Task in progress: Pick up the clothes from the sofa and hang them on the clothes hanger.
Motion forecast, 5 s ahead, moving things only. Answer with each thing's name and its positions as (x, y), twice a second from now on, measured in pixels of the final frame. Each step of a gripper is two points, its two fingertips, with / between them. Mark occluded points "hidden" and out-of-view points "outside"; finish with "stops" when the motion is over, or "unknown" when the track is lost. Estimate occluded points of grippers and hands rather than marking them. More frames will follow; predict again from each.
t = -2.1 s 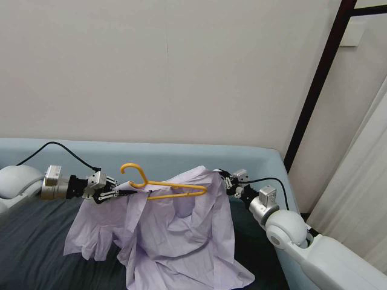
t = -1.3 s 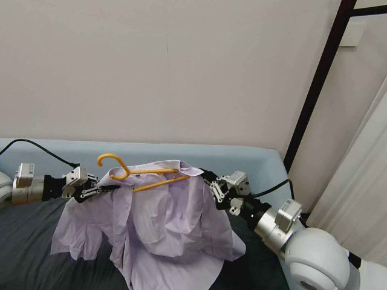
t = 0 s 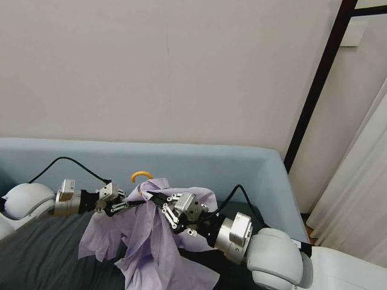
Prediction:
lavender shirt: (151, 240) (158, 234) (158, 233) (150, 227) (152, 229) (163, 238) (170, 244) (173, 246) (174, 248) (180, 242) (191, 232)
orange clothes hanger: (155, 197) (155, 186) (154, 186) (146, 181) (149, 184) (160, 199) (166, 207) (167, 210) (167, 212) (176, 201) (190, 182)
robot's left gripper: (142, 201)/(142, 201) (143, 188)/(143, 189) (141, 188)/(141, 188) (132, 182)/(132, 182) (133, 183)/(133, 184) (148, 200)/(148, 201) (153, 206)/(153, 206) (154, 208)/(154, 208) (154, 210)/(154, 210) (155, 197)/(155, 206) (149, 176)/(150, 201)
robot's right gripper: (149, 193)/(149, 193) (158, 227)/(158, 227) (160, 231)/(160, 231) (175, 225)/(168, 239) (204, 204)/(185, 233) (220, 187)/(206, 212) (207, 191)/(195, 219) (203, 205)/(198, 220) (197, 216)/(196, 219) (198, 212)/(197, 215) (204, 200)/(203, 202)

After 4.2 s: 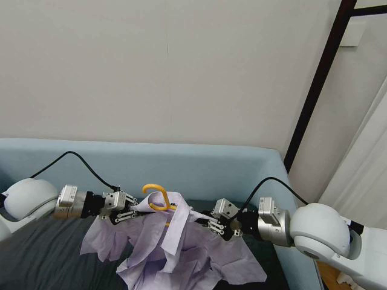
lavender shirt: (174, 249) (185, 238) (195, 227) (206, 216) (229, 199) (235, 193) (233, 190) stops
orange clothes hanger: (167, 212) (182, 193) (196, 174) (210, 155) (233, 136) (236, 129) (234, 125) (230, 124) stops
robot's left gripper: (154, 210)/(153, 210) (154, 191)/(154, 206) (149, 169)/(150, 201) (152, 155)/(159, 187) (112, 104)/(139, 119) (132, 163)/(156, 171) (163, 149)/(185, 154) (179, 144)/(200, 146) (189, 141)/(204, 142) (197, 142)/(201, 142) (201, 137)/(201, 137)
robot's right gripper: (196, 215)/(196, 218) (200, 210)/(199, 212) (207, 195)/(205, 197) (234, 171)/(233, 173) (261, 143)/(259, 144) (256, 145)/(254, 146) (254, 139)/(252, 140) stops

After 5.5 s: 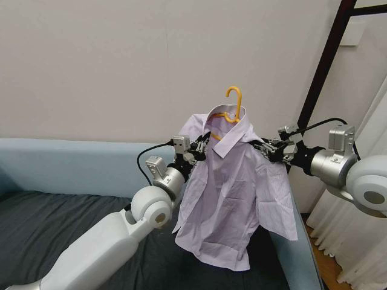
lavender shirt: (232, 186) (236, 171) (242, 158) (253, 153) (264, 161) (271, 164) (273, 149) (287, 131) (316, 131) (337, 130) (331, 119)
orange clothes hanger: (232, 124) (239, 107) (246, 92) (257, 84) (266, 91) (275, 93) (288, 79) (313, 60) (353, 49) (382, 39) (369, 33)
robot's left gripper: (208, 133)/(208, 133) (217, 135)/(220, 134) (185, 137)/(202, 137) (144, 155)/(170, 156) (96, 198)/(125, 198) (86, 225)/(117, 221) stops
robot's right gripper: (253, 140)/(251, 141) (253, 129)/(251, 130) (266, 107)/(264, 108) (281, 100)/(279, 100) (289, 107)/(287, 108) (300, 109)/(297, 109) (299, 100)/(297, 100) (330, 46)/(327, 47) outside outside (365, 41)/(362, 42)

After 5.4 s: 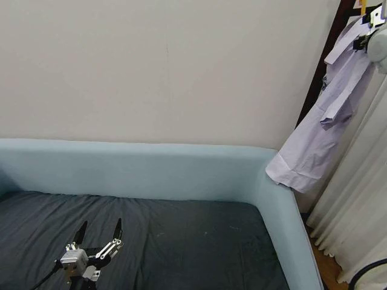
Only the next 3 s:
lavender shirt: (327, 110) (324, 112) (320, 112) (315, 112) (313, 115) (312, 119) (310, 120)
orange clothes hanger: (359, 29) (358, 31) (357, 31) (351, 29) (346, 33) (344, 40) (343, 41)
robot's right gripper: (370, 34)/(366, 35) (363, 37)/(360, 38) (362, 39)/(359, 39) (353, 39)/(351, 39) (358, 38)/(342, 41) (363, 4)/(326, 11) (283, 83)/(258, 83)

